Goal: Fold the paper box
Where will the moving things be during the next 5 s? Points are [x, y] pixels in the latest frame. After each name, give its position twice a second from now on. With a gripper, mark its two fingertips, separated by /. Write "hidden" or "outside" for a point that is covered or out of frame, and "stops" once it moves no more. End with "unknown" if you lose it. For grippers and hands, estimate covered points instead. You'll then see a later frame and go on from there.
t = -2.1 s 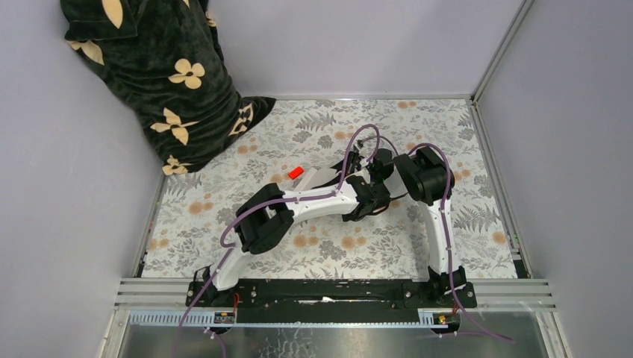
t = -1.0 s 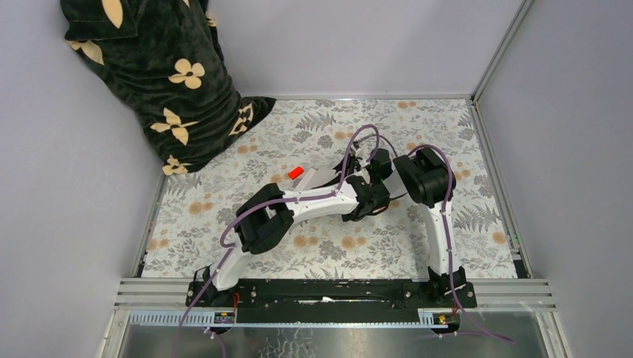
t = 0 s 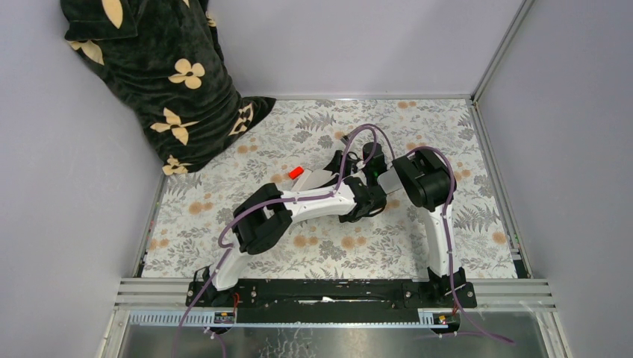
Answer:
robot's left gripper: [310, 193]/[310, 193] [309, 194]/[309, 194] [309, 194]/[309, 194] [307, 194]/[307, 194] [305, 195]/[305, 195] [302, 193]/[309, 198] [301, 186]/[315, 192] [293, 177]/[310, 180] [285, 185]/[302, 187] [288, 190]/[305, 191] [299, 188]/[311, 189]
robot's right gripper: [314, 178]/[318, 180] [313, 179]/[316, 178] [310, 182]/[312, 179] [306, 184]/[308, 180] [303, 183]/[305, 180] [302, 182]/[305, 180] [310, 186]/[314, 184] [328, 200]/[331, 199] [340, 201]/[342, 200] [337, 194]/[339, 193] [335, 191]/[337, 191]

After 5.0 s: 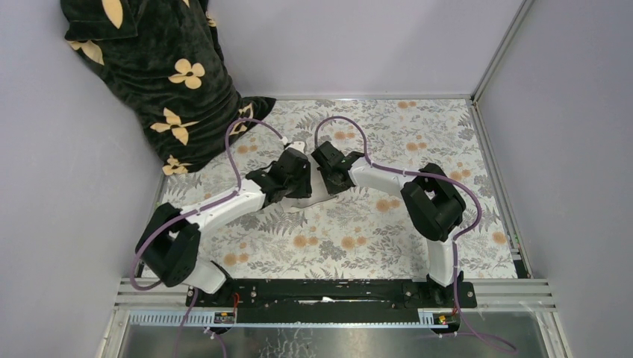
white paper box: [313, 185] [312, 184] [312, 183] [312, 182] [312, 181] [312, 181] [311, 180] [311, 179] [312, 180] [317, 186] [323, 194]
robot's left gripper: [302, 189]/[310, 189] [313, 190]/[314, 190] [314, 189]/[315, 189] [315, 187]/[316, 187] [316, 186]/[316, 186] [316, 186]/[317, 186] [317, 185]/[317, 185] [319, 185]/[319, 185] [319, 185]/[320, 185] [313, 190]/[315, 190] [324, 207]/[326, 207]
robot's right gripper: [335, 191]/[337, 191] [334, 192]/[336, 191] [332, 194]/[336, 192] [332, 193]/[337, 191] [331, 190]/[338, 188] [334, 186]/[337, 185] [336, 183]/[338, 183] [343, 178]/[345, 177] [343, 177]/[345, 177] [345, 193]/[346, 192] [350, 205]/[351, 205]

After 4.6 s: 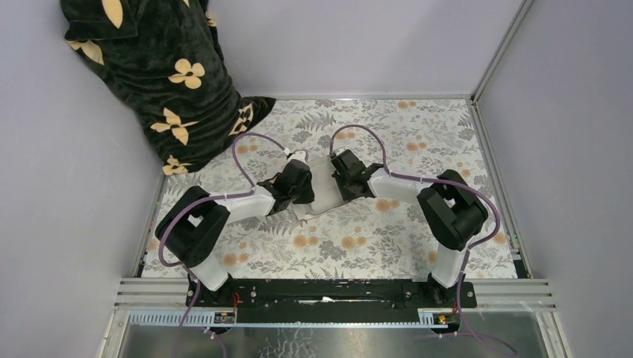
white paper box: [318, 188] [324, 197] [325, 195] [327, 194] [328, 193] [328, 192] [333, 191] [336, 190] stops
robot's left gripper: [312, 194]/[314, 194] [326, 209]/[328, 209] [336, 205]/[337, 205] [337, 203]/[339, 203] [338, 202]/[340, 202] [339, 202]/[340, 202] [339, 202]/[341, 202] [337, 205]/[339, 205] [331, 208]/[335, 209] [317, 191]/[323, 191] [305, 194]/[312, 194]
robot's right gripper: [346, 196]/[348, 196] [350, 207]/[351, 206] [349, 207]/[352, 205] [348, 205]/[353, 204] [347, 203]/[353, 201] [350, 199]/[355, 198] [355, 198]/[357, 197] [365, 196]/[367, 195] [363, 196]/[365, 195] [361, 202]/[368, 199] [363, 197]/[376, 194]

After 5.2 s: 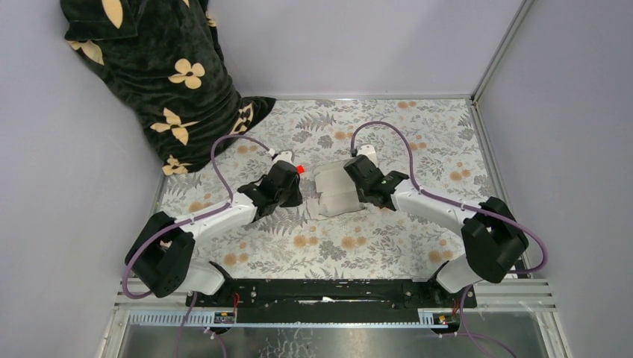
white paper box: [340, 188] [340, 188] [340, 188] [339, 190] [340, 190] [341, 192] [343, 191] [344, 191] [346, 190] [350, 189] [353, 187]
robot's left gripper: [300, 197]/[302, 196] [289, 209]/[296, 208] [284, 207]/[306, 203] [293, 210]/[297, 209] [304, 212]/[307, 210] [305, 212]/[310, 209] [308, 209]/[310, 208] [321, 210]/[322, 209] [323, 206]/[325, 205] [319, 202]/[321, 200] [314, 204]/[316, 203]
robot's right gripper: [366, 192]/[370, 190] [351, 194]/[351, 194] [331, 182]/[352, 174] [337, 196]/[343, 194] [341, 204]/[347, 202] [348, 210]/[352, 210] [347, 209]/[351, 209] [350, 209]/[353, 208] [349, 205]/[357, 203] [364, 195]/[377, 193] [371, 197]/[387, 195]

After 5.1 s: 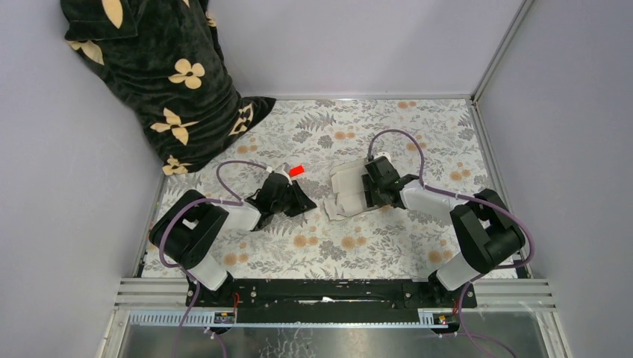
robot's left gripper: [313, 204]/[316, 203] [315, 205]/[317, 204] [320, 202]/[322, 201] [324, 200]/[326, 199] [324, 203]/[326, 201] [328, 200]/[331, 199] [331, 198]/[334, 196] [328, 199]/[335, 195] [331, 196]/[338, 192] stops
robot's right gripper: [371, 200]/[387, 197] [367, 197]/[379, 196] [371, 204]/[382, 205] [369, 204]/[380, 206] [366, 202]/[377, 204] stops

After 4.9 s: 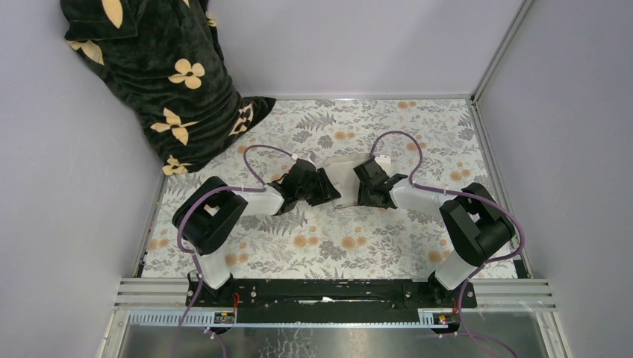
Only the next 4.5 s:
robot's left gripper: [332, 197]/[340, 194] [331, 195]/[339, 193] [330, 194]/[337, 192] [328, 193]/[333, 192] [326, 192]/[330, 191] [323, 190]/[325, 190] [322, 189]/[322, 189] [317, 189]/[323, 189] [318, 188]/[323, 189] [325, 188]/[326, 188]

